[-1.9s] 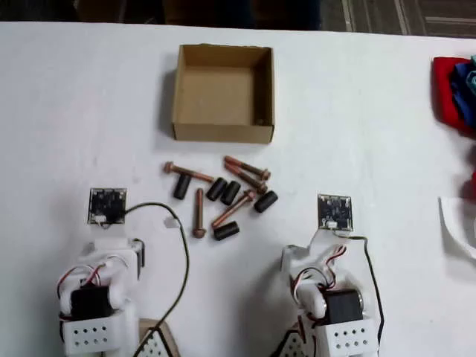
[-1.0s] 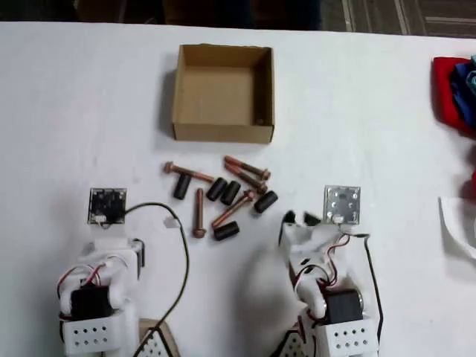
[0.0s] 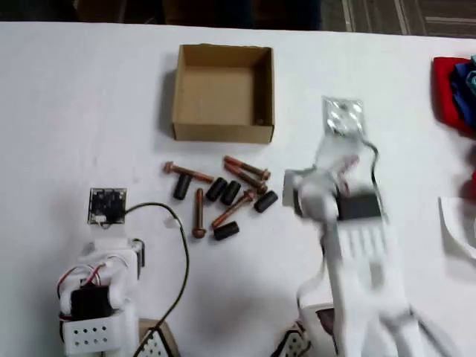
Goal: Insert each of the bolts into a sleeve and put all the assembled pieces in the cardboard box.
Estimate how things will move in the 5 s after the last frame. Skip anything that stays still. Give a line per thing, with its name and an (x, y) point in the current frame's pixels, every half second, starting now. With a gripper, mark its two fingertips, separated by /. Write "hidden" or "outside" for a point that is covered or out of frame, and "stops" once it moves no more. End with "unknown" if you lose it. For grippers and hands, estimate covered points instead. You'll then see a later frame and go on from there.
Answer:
left gripper: (109, 253)/(119, 253) (109, 253)/(119, 253) (109, 253)/(119, 253) (109, 253)/(119, 253) (109, 253)/(119, 253) (109, 253)/(119, 253) (109, 253)/(119, 253) (109, 253)/(119, 253) (109, 253)/(120, 253) (110, 253)/(120, 253) (99, 234)/(117, 234)
right gripper: (301, 179)/(318, 179) (285, 199)/(305, 194) (263, 203)/(285, 196) (255, 201)/(276, 192) (262, 207)/(281, 194) (273, 215)/(289, 198) (279, 218)/(298, 201) (283, 219)/(297, 207) (286, 207)/(299, 197) (296, 205)/(309, 197) (312, 212)/(325, 205)

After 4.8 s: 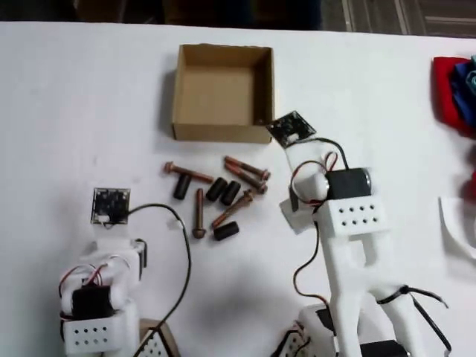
copper-coloured bolt: (199, 213) (199, 213) (200, 213) (202, 213) (203, 213) (202, 214) (201, 214) hidden (152, 215) (154, 213) (156, 212)
left gripper: (111, 253)/(121, 253) (82, 205)/(111, 205) (83, 181)/(119, 183) (126, 194)/(157, 198) (170, 208)/(195, 213) (187, 215)/(204, 219) (194, 219)/(205, 222) (178, 218)/(188, 222) (140, 217)/(144, 225) (135, 214)/(146, 219) (139, 211)/(161, 211)
right gripper: (306, 212)/(320, 204) (320, 213)/(334, 206) (329, 214)/(343, 209) (330, 217)/(344, 211) (331, 219)/(346, 214) (332, 219)/(346, 214) (332, 219)/(346, 214) (332, 219)/(346, 214) (332, 217)/(346, 212) stops

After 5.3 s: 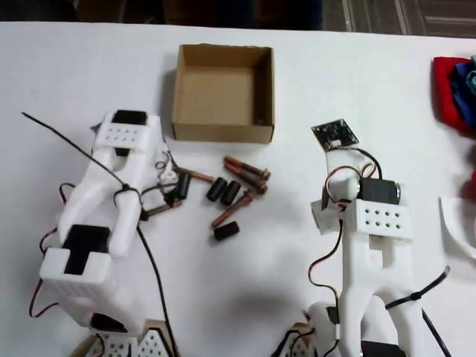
cardboard box: (224, 93) (224, 93) (224, 93) (229, 94) (234, 95) stops
copper-coloured bolt: (158, 210) (156, 211) (158, 213) (153, 217) (148, 220) (147, 218) (148, 216) (142, 186) (123, 149) (136, 138) (155, 142)
left gripper: (141, 210)/(170, 206) (135, 213)/(160, 209) (139, 220)/(160, 212) (141, 217)/(157, 214) (143, 213)/(154, 215) (144, 210)/(153, 214) (144, 210)/(153, 213) (136, 185)/(146, 187) (118, 138)/(130, 139) (129, 135)/(144, 135) (147, 135)/(164, 137)
right gripper: (332, 215)/(346, 210) (332, 215)/(346, 210) (332, 215)/(346, 210) (332, 216)/(346, 210) (332, 216)/(346, 211) (336, 222)/(350, 216) (334, 227)/(348, 221) (331, 217)/(345, 210) (299, 206)/(314, 199) (277, 193)/(292, 188) (273, 185)/(291, 181)

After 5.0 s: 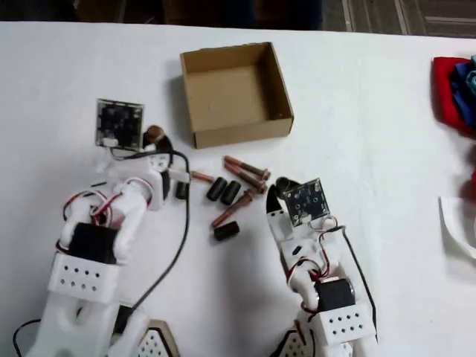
black sleeve: (283, 187) (274, 179) (269, 175) hidden hidden hidden hidden hidden (290, 179) hidden hidden
copper-coloured bolt: (155, 142) (216, 127) (254, 125) (259, 142) (263, 143) (265, 151) (269, 165) (273, 172) (290, 176) hidden hidden
left gripper: (147, 135)/(164, 137) (205, 118)/(222, 118) (242, 114)/(260, 114) (250, 131)/(267, 133) (255, 131)/(271, 134) (259, 140)/(274, 145) (263, 155)/(277, 163) (237, 144)/(282, 169) (161, 134)/(205, 141) (103, 164)/(128, 168) (109, 182)/(130, 186)
right gripper: (273, 185)/(291, 181) (263, 176)/(282, 175) (258, 172)/(277, 171) (259, 174)/(278, 172) (258, 176)/(277, 174) (259, 176)/(278, 174) (262, 176)/(281, 174) (266, 176)/(285, 175) (279, 162)/(297, 163) (274, 112)/(290, 109) (265, 102)/(280, 99)

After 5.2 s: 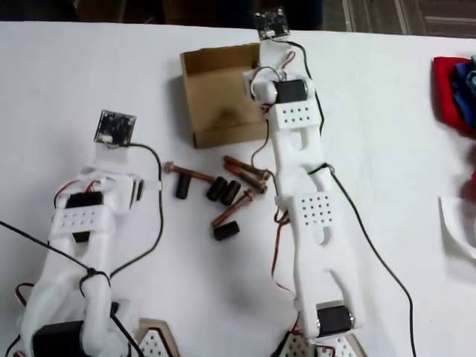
cardboard box: (236, 95) (236, 95) (235, 95) (231, 94) (223, 91) stops
black sleeve: hidden hidden (269, 101) (265, 100) (257, 100) stops
copper-coloured bolt: hidden hidden (266, 93) (263, 93) (257, 94) stops
left gripper: (112, 190)/(131, 193) (112, 192)/(132, 196) (112, 192)/(132, 196) (112, 192)/(132, 196) (112, 192)/(132, 196) (94, 197)/(112, 197) (75, 203)/(93, 198) (62, 207)/(79, 199) (57, 209)/(74, 199) stops
right gripper: (262, 97)/(277, 95) (269, 94)/(289, 92) (289, 94)/(309, 94) (301, 103)/(321, 103) (306, 96)/(326, 97) (277, 151)/(294, 145) (248, 206)/(262, 193) (227, 239)/(237, 222) (219, 240)/(225, 221) (226, 231)/(234, 216) (237, 220)/(247, 208)

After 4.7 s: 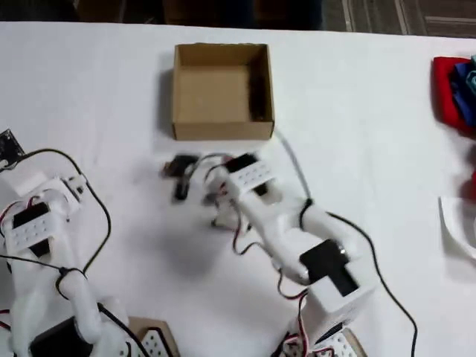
left gripper: (57, 209)/(74, 199) (57, 209)/(74, 199) (57, 209)/(74, 199) (57, 209)/(74, 199) (57, 209)/(74, 199) (57, 209)/(74, 199) (91, 196)/(109, 193) (161, 170)/(176, 175) (177, 178)/(200, 184) (193, 187)/(224, 193) (206, 193)/(242, 201)
right gripper: (230, 225)/(239, 211) (241, 218)/(252, 205) (248, 216)/(259, 204) (255, 215)/(267, 203) (259, 214)/(271, 203) (259, 215)/(271, 204) (274, 210)/(287, 200) (323, 212)/(338, 207) (333, 212)/(349, 209) (344, 212)/(359, 212) (353, 213)/(368, 213)

